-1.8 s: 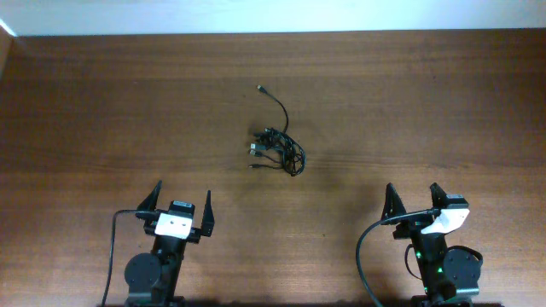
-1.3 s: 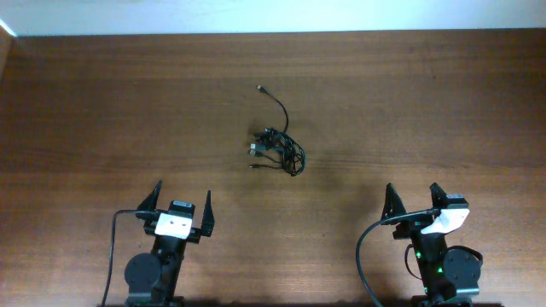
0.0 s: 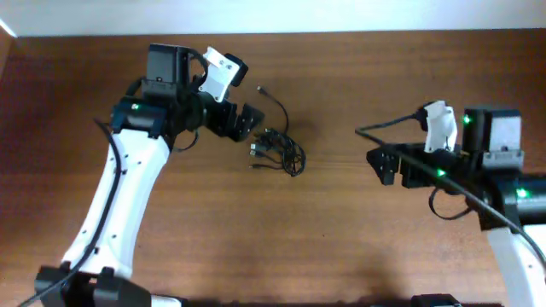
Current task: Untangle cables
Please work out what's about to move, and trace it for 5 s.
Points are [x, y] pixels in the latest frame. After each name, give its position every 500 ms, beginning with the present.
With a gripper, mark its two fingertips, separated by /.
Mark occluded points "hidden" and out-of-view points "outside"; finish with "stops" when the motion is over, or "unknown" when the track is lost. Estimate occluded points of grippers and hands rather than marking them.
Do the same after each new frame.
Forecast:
long thin black cable: [282, 147] [275, 152] [269, 158] [264, 163] [264, 165] [282, 167] [281, 159] [288, 119] [241, 102] [258, 103] [269, 106]
black cable with large USB plug: [281, 150] [275, 156] [268, 161] [264, 166] [264, 169] [282, 171] [281, 163] [287, 123] [239, 104] [256, 104] [267, 107]
short black cable: [283, 152] [277, 158] [271, 164] [266, 170] [266, 173] [285, 177] [283, 168] [288, 126] [241, 107] [258, 107] [269, 111]
robot's left gripper: [227, 98]/[261, 118] [276, 128]/[297, 122] [250, 138]/[288, 129] [264, 131]/[288, 134] [237, 154]/[261, 156] [254, 162]/[275, 163] [276, 162]/[276, 162] [281, 96]/[281, 96] [204, 84]/[204, 84] [249, 84]/[250, 84] [260, 89]/[261, 89]
robot's right gripper: [370, 155]/[410, 153] [364, 156]/[401, 155] [364, 158]/[402, 158] [363, 159]/[400, 160] [361, 159]/[397, 161] [361, 158]/[397, 159] [359, 157]/[395, 158] [292, 119]/[305, 124] [385, 141]/[385, 141] [288, 124]/[308, 130] [275, 135]/[296, 141]

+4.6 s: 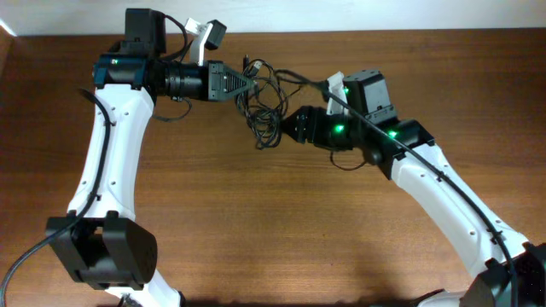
long thin black cable: [265, 103] [271, 98] [263, 91] [254, 121] [284, 124] [263, 127] [260, 126] [293, 129] [336, 147] [331, 170] [327, 187]
black cable with large USB plug: [264, 104] [270, 98] [264, 93] [257, 125] [286, 126] [265, 131] [263, 131] [296, 133] [338, 149] [333, 171] [328, 189]
short black cable: [265, 107] [271, 102] [265, 97] [260, 128] [293, 127] [269, 134] [266, 134] [299, 135] [339, 150] [334, 172] [328, 189]
robot's left gripper: [250, 83]/[250, 83] [267, 91]/[268, 91] [259, 58]/[259, 58] [231, 98]/[232, 97] [241, 114]/[241, 114] [219, 110]/[220, 110] [240, 108]/[240, 108] [222, 114]/[241, 107] [235, 105]/[253, 103] [326, 166]/[333, 170] [327, 167]/[339, 180]
robot's right gripper: [284, 126]/[305, 131] [273, 132]/[294, 138] [295, 108]/[295, 108] [259, 135]/[276, 131] [314, 117]/[314, 117] [332, 117]/[353, 123] [269, 138]/[284, 138] [317, 128]/[317, 128] [306, 135]/[332, 145] [395, 127]/[426, 149] [394, 130]/[426, 150]

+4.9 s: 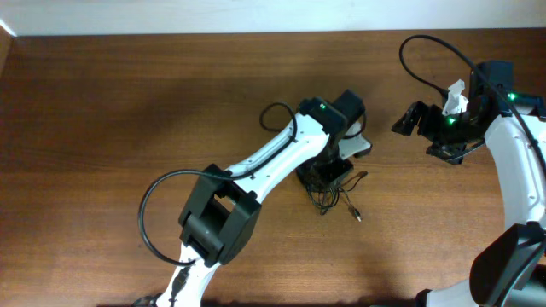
long thin black cable: [328, 188] [325, 161] [318, 116] [292, 104] [269, 97] [298, 111] [326, 138] [284, 188] [285, 188] [289, 190] [302, 128]
black cable with large USB plug: [329, 189] [326, 162] [319, 117] [294, 105] [271, 98] [300, 112] [328, 138] [288, 182] [290, 182] [294, 185] [303, 129]
short black cable: [329, 189] [327, 163] [321, 118] [296, 105] [273, 99] [302, 114] [328, 139] [288, 182] [290, 182] [294, 185] [304, 130]
robot's left gripper: [329, 178]/[338, 188] [328, 180]/[328, 180] [328, 103]/[328, 103] [223, 75]/[223, 75] [262, 78]/[262, 78] [280, 79]/[280, 79] [240, 93]/[245, 93] [255, 101]/[259, 102] [306, 167]/[311, 170] [296, 171]/[309, 181] [316, 106]/[316, 106]
robot's right gripper: [394, 129]/[426, 150] [394, 132]/[426, 152] [337, 117]/[354, 128] [399, 134]/[399, 134] [299, 103]/[317, 116] [292, 116]/[294, 118] [333, 129]/[333, 129] [355, 151]/[388, 164] [356, 152]/[390, 165] [356, 153]/[390, 166] [343, 139]/[373, 152]

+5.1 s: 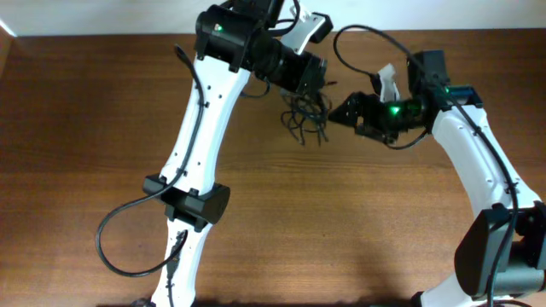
long thin black cable: [305, 113] [295, 97] [275, 95] [224, 144] [221, 153] [222, 145] [222, 141] [220, 137] [250, 100] [196, 105] [77, 200]
black cable with large USB plug: [305, 115] [344, 120] [360, 131] [285, 163] [270, 169] [270, 169] [270, 169] [266, 167] [257, 149] [249, 153] [249, 153]
short black cable: [306, 117] [348, 123] [367, 133] [297, 159] [283, 165] [283, 165] [283, 165] [280, 165] [287, 154] stops
robot's left gripper: [322, 82]/[322, 82] [306, 27]/[306, 27] [133, 16]/[133, 16] [146, 77]/[189, 65] [234, 98]/[262, 112] [274, 148]/[291, 143] [275, 156]/[292, 151] [282, 159]/[282, 159] [287, 50]/[287, 50] outside outside
robot's right gripper: [332, 118]/[356, 130] [322, 112]/[322, 112] [396, 138]/[401, 142] [364, 137]/[387, 144] [367, 129]/[395, 136] [367, 129]/[396, 136] [367, 130]/[396, 138] [366, 130]/[397, 138] [322, 107]/[350, 116] [272, 121]/[301, 112] [293, 123]/[325, 123]

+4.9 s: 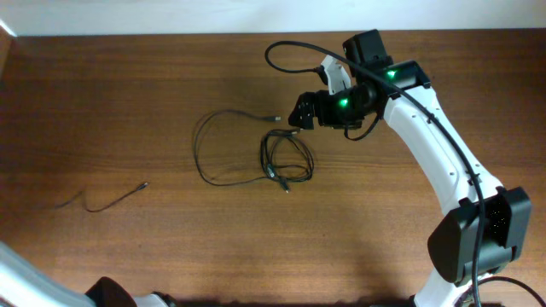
long thin black cable: [81, 201] [62, 196] [55, 217] stops
black cable with large USB plug: [249, 153] [249, 153] [249, 153] [249, 153] [249, 153] [249, 153] [264, 113] [128, 68] [102, 108] [77, 147] [68, 160]
robot's left gripper: outside outside [9, 193]/[31, 153] [76, 112]/[121, 86] [257, 132]/[289, 148] [251, 180]/[267, 196] [270, 100]/[270, 100] outside [27, 109]/[27, 109] [3, 88]/[37, 52] [276, 114]/[300, 132]
robot's right gripper: [291, 120]/[323, 121] [296, 126]/[329, 127] [297, 130]/[330, 131] [308, 128]/[338, 131] [367, 116]/[399, 128] [367, 117]/[399, 128] [367, 117]/[400, 127] [366, 118]/[401, 127] [366, 121]/[401, 131] stops

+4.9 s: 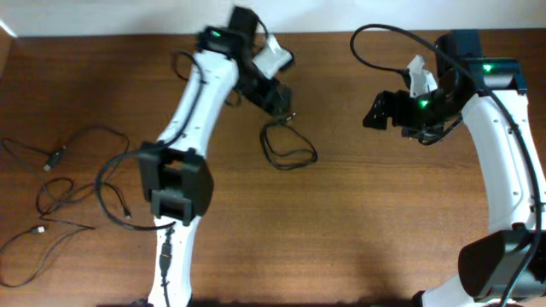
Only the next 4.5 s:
short black cable: [287, 145] [290, 147] [242, 99] [142, 54] [92, 83] [81, 101] stops
robot's left gripper: [263, 92]/[289, 108] [267, 119]/[283, 132] [264, 77]/[264, 77] [54, 1]/[54, 1] [27, 109]/[64, 88] [59, 41]/[103, 22] [59, 42]/[104, 23] [59, 42]/[103, 23] [59, 42]/[103, 23] [111, 170]/[154, 146]
robot's right gripper: [365, 123]/[400, 132] [365, 123]/[400, 132] [365, 124]/[400, 133] [365, 126]/[400, 135] [365, 126]/[400, 135] [379, 135]/[422, 136] [412, 139]/[468, 136] [393, 183]/[438, 179] [390, 186]/[434, 183] [390, 186]/[434, 182]

